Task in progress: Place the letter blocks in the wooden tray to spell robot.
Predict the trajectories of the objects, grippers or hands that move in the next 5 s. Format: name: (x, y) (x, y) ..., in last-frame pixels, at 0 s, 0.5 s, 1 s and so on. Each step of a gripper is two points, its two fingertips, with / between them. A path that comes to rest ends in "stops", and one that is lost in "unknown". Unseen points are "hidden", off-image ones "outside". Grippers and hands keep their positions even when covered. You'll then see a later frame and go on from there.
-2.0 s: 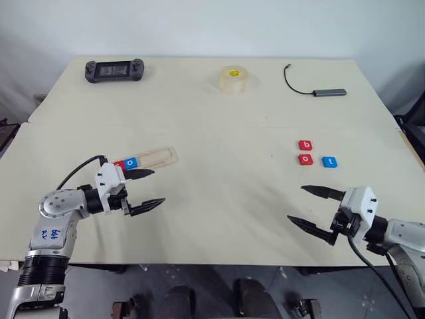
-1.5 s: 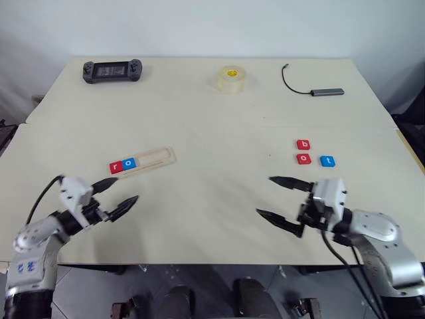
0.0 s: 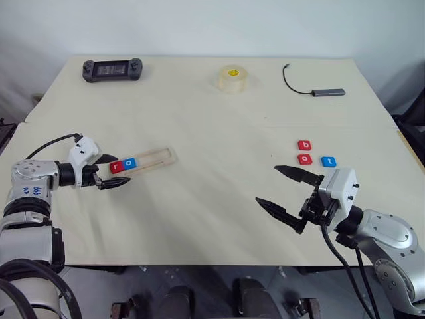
wooden tray: (143, 161) (143, 165) (146, 165) (147, 164) (161, 165) (175, 166) (177, 167) (175, 168) (177, 171) (196, 177) (220, 184)
red letter r block: (116, 167) (119, 174) (122, 173) (124, 173) hidden hidden (158, 173) (155, 175) (157, 177) (173, 182) (195, 186)
blue letter o block: (129, 163) (131, 167) (134, 167) (136, 166) (150, 167) (163, 169) (170, 168) (167, 169) (170, 171) (188, 177) (212, 182)
red letter b block: (305, 145) (305, 145) (306, 145) (306, 145) (307, 145) (309, 145) (314, 148) (311, 147) (309, 146) (313, 147) (317, 149)
red letter o block: (305, 159) (305, 159) (306, 159) (306, 159) (307, 160) (309, 160) (314, 162) (312, 161) (309, 160) (313, 161) (317, 163)
left gripper: (119, 158)/(131, 179) (117, 169)/(128, 191) (122, 167)/(131, 186) (126, 165)/(134, 181) (156, 162)/(163, 179) (187, 159)/(191, 177) (155, 159)/(165, 180) (154, 164)/(164, 186) (153, 169)/(162, 189) (172, 174)/(179, 195) (196, 177)/(201, 200)
right gripper: (274, 167)/(255, 197) (266, 167)/(248, 197) (267, 166)/(248, 195) (268, 165)/(248, 194) (283, 172)/(262, 200) (298, 179)/(276, 207) (292, 173)/(270, 202) (282, 173)/(261, 203) (275, 171)/(255, 203) (277, 172)/(257, 202) (284, 173)/(263, 202)

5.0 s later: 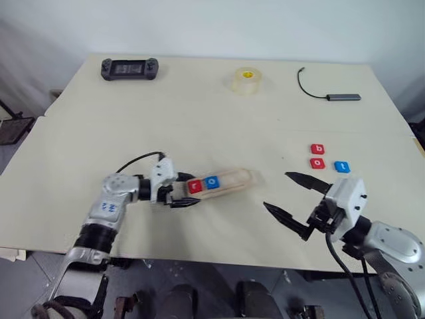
wooden tray: (220, 184) (242, 187) (254, 187) (255, 188) (246, 186) (249, 186) (249, 187) (250, 187) (247, 186) stops
red letter r block: (195, 186) (217, 185) (228, 184) (228, 184) (220, 183) (223, 183) (223, 183) (224, 183) (221, 183) stops
blue letter o block: (212, 182) (233, 184) (244, 185) (245, 185) (236, 183) (239, 184) (240, 184) (241, 184) (237, 184) stops
red letter b block: (317, 149) (317, 148) (319, 149) (319, 149) (307, 145) (311, 146) (313, 146) (314, 146) (309, 145) hidden hidden
red letter o block: (317, 163) (317, 163) (318, 163) (319, 163) (307, 159) (311, 160) (313, 160) (314, 161) (309, 159) stops
left gripper: (196, 177)/(201, 200) (218, 176)/(221, 199) (230, 175)/(232, 198) (200, 174)/(201, 201) (186, 169)/(190, 198) (190, 166)/(196, 194) (193, 163)/(201, 191) (194, 163)/(202, 191) (199, 161)/(207, 190) stops
right gripper: (284, 173)/(263, 202) (311, 189)/(286, 217) (326, 197)/(300, 225) (390, 212)/(351, 226) (424, 233)/(382, 241) (390, 199)/(348, 204) (362, 168)/(321, 171) (345, 152)/(307, 155) (329, 148)/(292, 149) (323, 143)/(291, 144) (322, 139)/(295, 139)

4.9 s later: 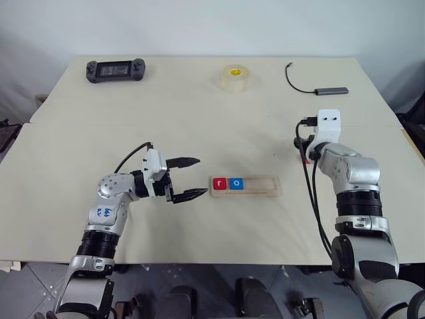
red letter b block: hidden hidden (307, 144) hidden (307, 143) (303, 142) hidden (319, 142) (310, 186) stops
left gripper: (201, 161)/(209, 189) (201, 160)/(209, 189) (203, 158)/(211, 187) (201, 154)/(209, 181) (200, 152)/(209, 177) (206, 147)/(214, 173) (205, 145)/(212, 173) (208, 147)/(214, 175) (207, 153)/(212, 181) (205, 156)/(210, 185) (205, 161)/(207, 192)
right gripper: (322, 139)/(295, 140) (321, 138)/(294, 139) (320, 139)/(294, 140) (317, 134)/(291, 135) (313, 132)/(288, 132) (315, 138)/(291, 140) (312, 139)/(297, 140) (326, 140)/(309, 142) (319, 185)/(299, 184) (318, 169)/(304, 190) (315, 174)/(309, 199)

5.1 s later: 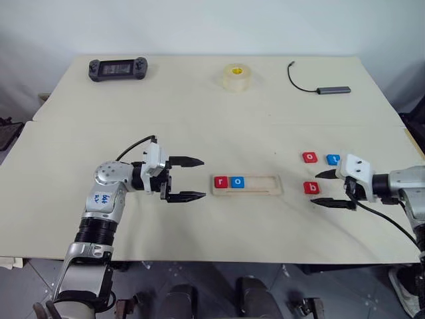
red letter b block: (311, 187) (309, 186) (276, 181) (258, 179) (260, 184) (256, 184) (251, 184) (247, 185) stops
right gripper: (315, 176)/(309, 201) (309, 180)/(307, 193) (276, 175)/(276, 188) (257, 169)/(259, 184) (261, 164)/(263, 185) (267, 179)/(267, 181) (260, 181)/(260, 183) (260, 187)/(260, 189) (261, 194)/(261, 196) (262, 201)/(262, 203) (291, 198)/(283, 205)

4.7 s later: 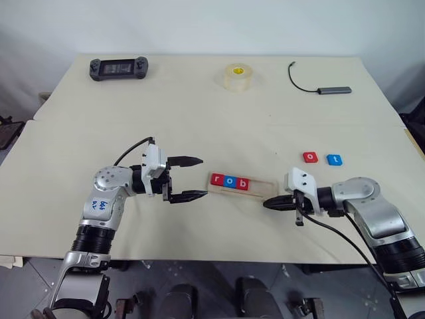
red letter o block: (310, 157) (314, 159) (319, 160) (316, 160) (315, 160) (312, 159) (311, 159) (309, 165) (304, 182) (304, 192) (303, 192)
right gripper: (263, 203)/(263, 205) (310, 195)/(296, 205) (357, 188)/(330, 204) (380, 185)/(346, 196) (372, 170)/(336, 175) (356, 158)/(320, 162) (334, 153)/(305, 157) (319, 162)/(298, 164) (313, 180)/(293, 181) (316, 184)/(298, 196) (311, 180)/(303, 203)

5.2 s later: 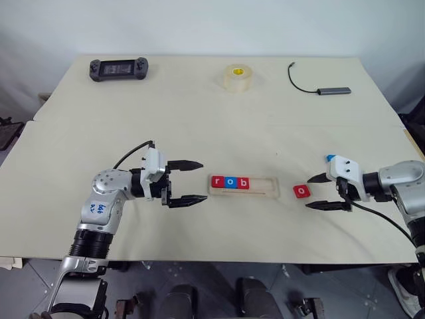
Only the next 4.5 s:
red letter o block: (301, 191) (297, 188) (284, 185) (261, 184) (259, 185) (257, 184) (255, 183) (260, 184) (254, 183) (255, 183)
left gripper: (204, 165)/(208, 197) (203, 164)/(207, 196) (202, 164)/(207, 196) (200, 164)/(206, 196) (198, 163)/(205, 194) (198, 163)/(206, 193) (199, 163)/(206, 194) (202, 164)/(209, 194) (209, 164)/(215, 194) (209, 161)/(216, 192)
right gripper: (307, 181)/(305, 205) (302, 181)/(301, 197) (287, 179)/(288, 193) (264, 177)/(266, 192) (263, 168)/(265, 189) (263, 181)/(264, 187) (270, 177)/(268, 182) (331, 174)/(316, 187) (389, 196)/(354, 200) (377, 157)/(341, 158)

